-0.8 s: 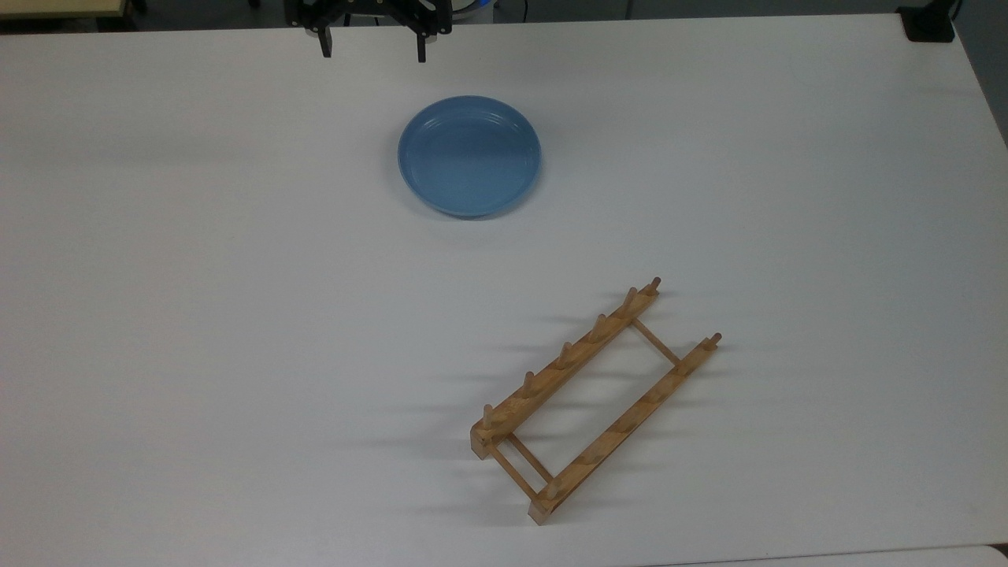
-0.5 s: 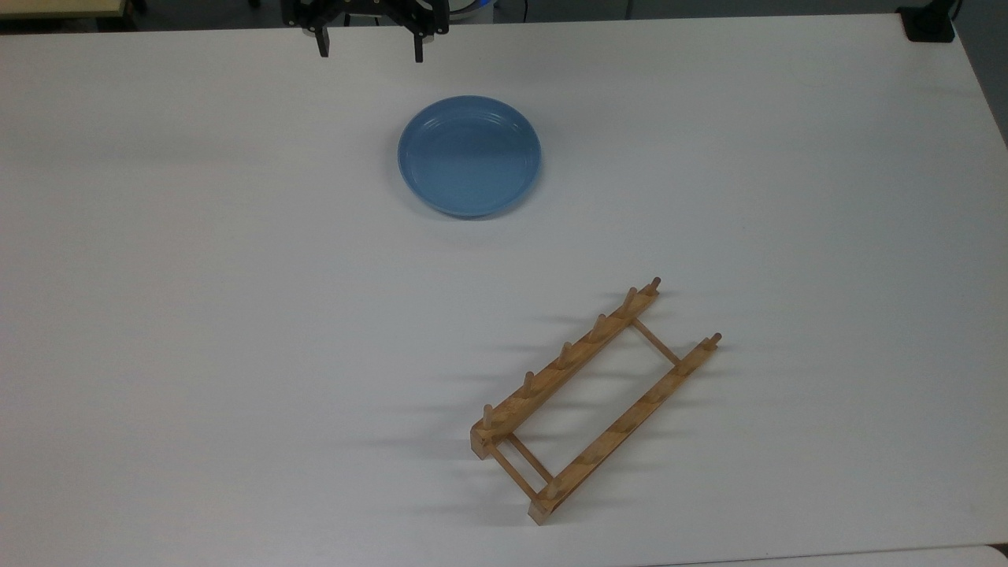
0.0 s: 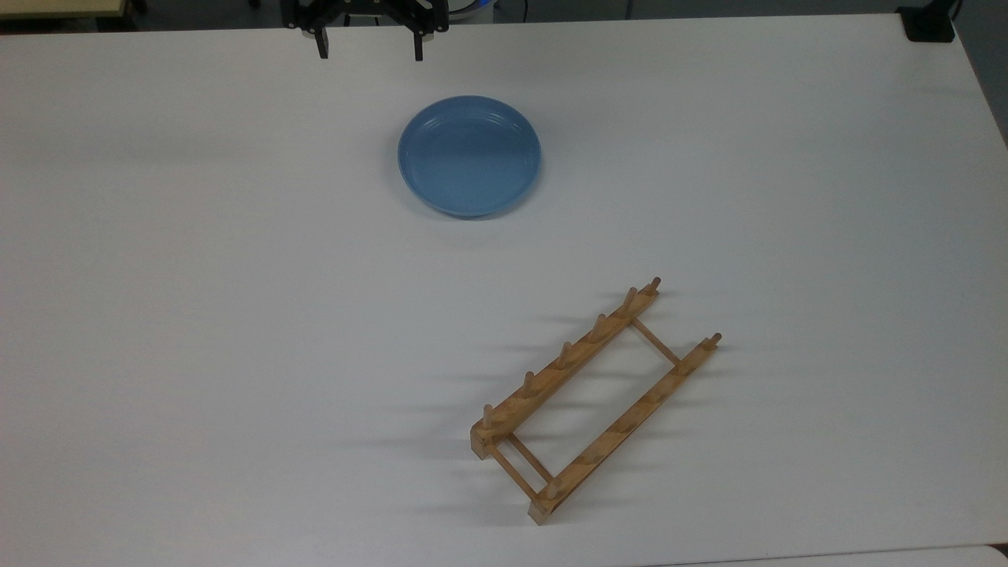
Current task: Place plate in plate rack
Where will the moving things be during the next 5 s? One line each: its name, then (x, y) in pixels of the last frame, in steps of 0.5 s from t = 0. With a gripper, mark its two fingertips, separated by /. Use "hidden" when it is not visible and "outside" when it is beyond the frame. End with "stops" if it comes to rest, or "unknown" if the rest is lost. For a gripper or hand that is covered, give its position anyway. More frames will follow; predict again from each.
blue plate: (469, 156) (469, 156) (469, 156) (468, 155) (468, 154) (467, 156) (460, 164) (459, 189) (506, 260) (557, 331) (563, 361)
black two-finger gripper: (324, 58)/(419, 60) (338, 112)/(416, 97) (353, 160)/(414, 133) (372, 174)/(412, 158) (389, 185)/(411, 178) (396, 183)/(410, 177) (384, 181)/(397, 177) (368, 182)/(379, 181) (407, 220)/(420, 220) (466, 269)/(479, 267) (476, 289)/(490, 289)

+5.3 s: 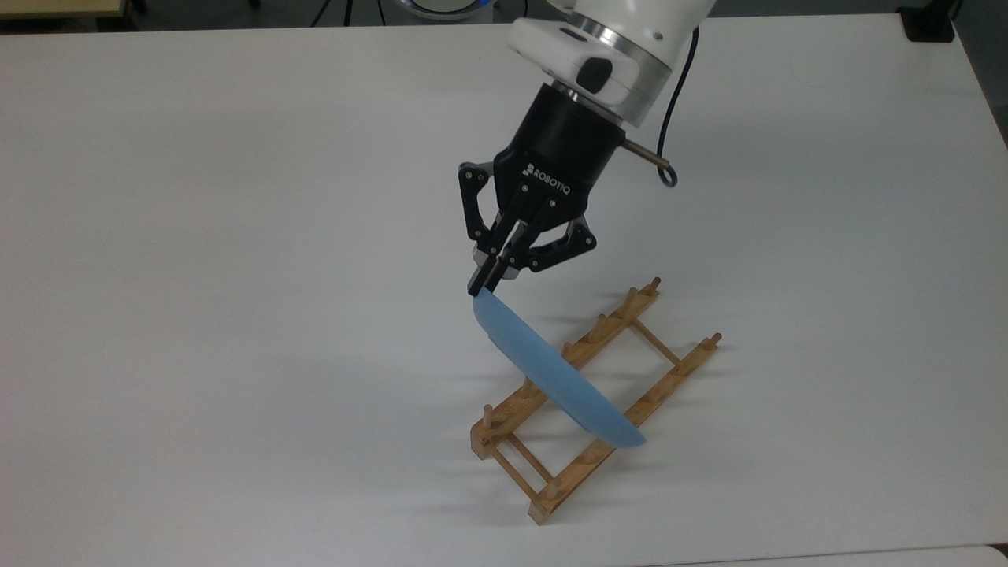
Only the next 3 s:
blue plate: (558, 369) (570, 389) (573, 400) stops
black two-finger gripper: (473, 293)/(485, 294) (490, 315)/(503, 317) (513, 327)/(530, 337) (490, 300)/(557, 333) (478, 207)/(577, 238) (377, 95)/(474, 100) (339, 43)/(433, 43)

